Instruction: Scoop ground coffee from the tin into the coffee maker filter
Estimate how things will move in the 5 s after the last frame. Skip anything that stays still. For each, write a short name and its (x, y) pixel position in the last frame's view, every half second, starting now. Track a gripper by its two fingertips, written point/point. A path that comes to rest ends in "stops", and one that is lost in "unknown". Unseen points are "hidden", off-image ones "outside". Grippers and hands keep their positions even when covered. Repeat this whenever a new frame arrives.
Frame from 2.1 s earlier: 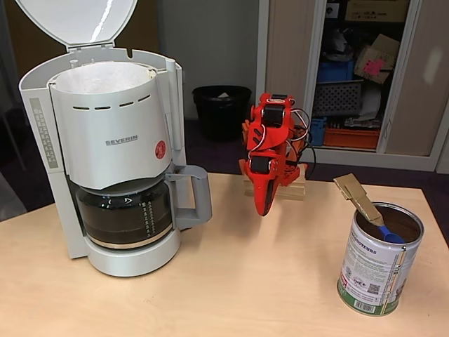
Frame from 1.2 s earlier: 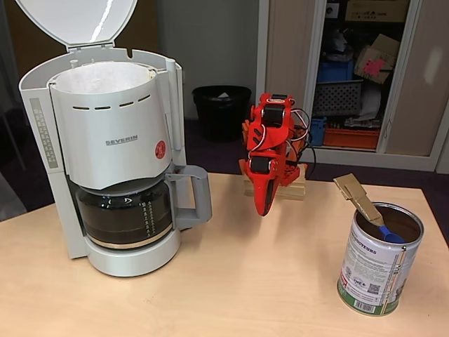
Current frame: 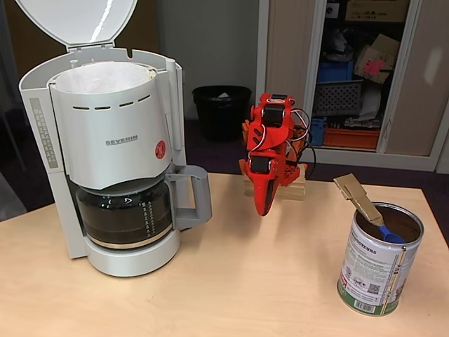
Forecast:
gripper: (263, 215)/(263, 215) (273, 215)/(273, 215) (296, 217)/(295, 217) (322, 210)/(322, 209) (328, 204)/(334, 195) (327, 193)/(334, 181) (340, 191)/(350, 179) (343, 192)/(353, 179) (339, 190)/(350, 178) (336, 184)/(347, 172) (342, 192)/(354, 181)

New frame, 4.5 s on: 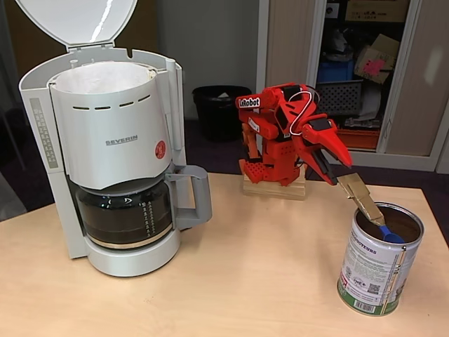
blue scoop with taped handle: (370, 209) (370, 209) (370, 209) (370, 209) (370, 209) (373, 207) (373, 204) (359, 201) (357, 202) (358, 204) (362, 204)
gripper: (336, 185)/(347, 173) (343, 193)/(355, 182) (347, 200)/(360, 190) (353, 204)/(366, 194) (358, 206)/(369, 198) (362, 202)/(363, 201) (366, 193)/(368, 192) (348, 187)/(350, 187) (345, 196)/(347, 196) (346, 196)/(348, 196) (354, 195)/(356, 194)

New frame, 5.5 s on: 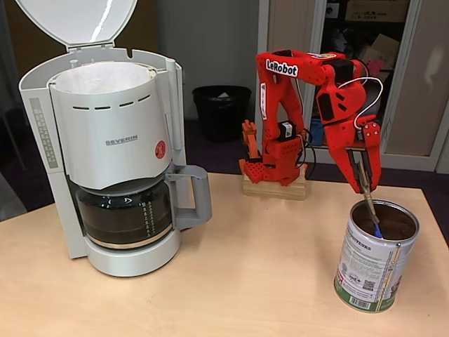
blue scoop with taped handle: (370, 204) (378, 202) (379, 200) (379, 196) (378, 192) (375, 187) (370, 183) (372, 176) (375, 162) (377, 147) (378, 132)
gripper: (366, 193)/(368, 193) (374, 191)/(376, 191) (380, 191)/(381, 191) (378, 185)/(380, 185) (373, 185)/(374, 185) (375, 173)/(376, 173) (366, 170)/(367, 169) (365, 165)/(365, 164) (370, 151)/(370, 150) (369, 145)/(370, 143) (374, 127)/(374, 126)

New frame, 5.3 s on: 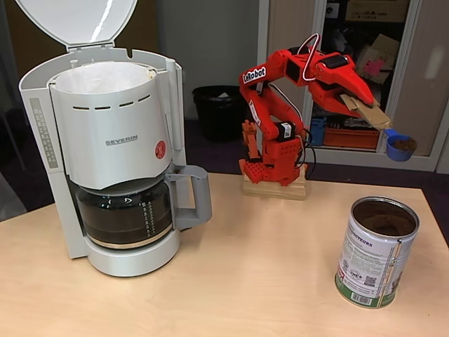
blue scoop with taped handle: (379, 124) (368, 105) (358, 86) (348, 49) (306, 28) (258, 23) (221, 17) (184, 12) (171, 14) (163, 19) (156, 24)
gripper: (371, 114)/(372, 112) (377, 108)/(377, 106) (352, 92)/(352, 90) (351, 40)/(351, 38) (319, 21)/(319, 18) (262, 5)/(262, 2) outside (203, 4)/(202, 2) (187, 7)/(187, 4) (175, 15)/(174, 13) (170, 14)/(169, 12)

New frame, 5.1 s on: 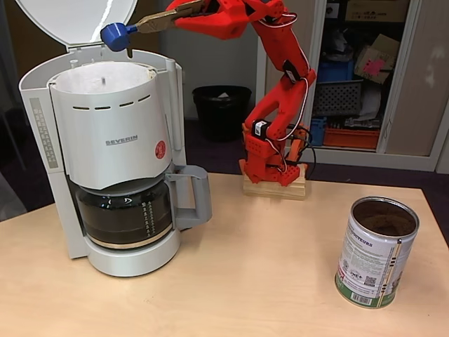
blue scoop with taped handle: (154, 25) (155, 38) (152, 29) (152, 31) (149, 27) (141, 15) (142, 8) (144, 1) hidden hidden hidden
gripper: (173, 15)/(172, 14) (175, 27)/(174, 26) (167, 20)/(166, 19) (174, 24)/(173, 23) (172, 22)/(171, 22) (158, 10)/(158, 10) outside outside outside outside (229, 11)/(229, 10)

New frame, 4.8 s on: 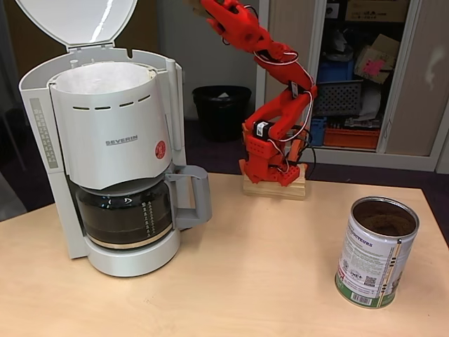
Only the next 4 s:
blue scoop with taped handle: hidden (296, 58) (312, 88) (329, 121) (344, 140) (360, 157) (369, 175) (375, 188) (378, 197)
gripper: outside (274, 48)/(274, 46) (318, 96)/(318, 94) (325, 125)/(326, 124) (340, 129)/(340, 128) (352, 149)/(353, 148) (364, 168)/(365, 167) (370, 174)/(370, 174) (375, 183)/(375, 182)

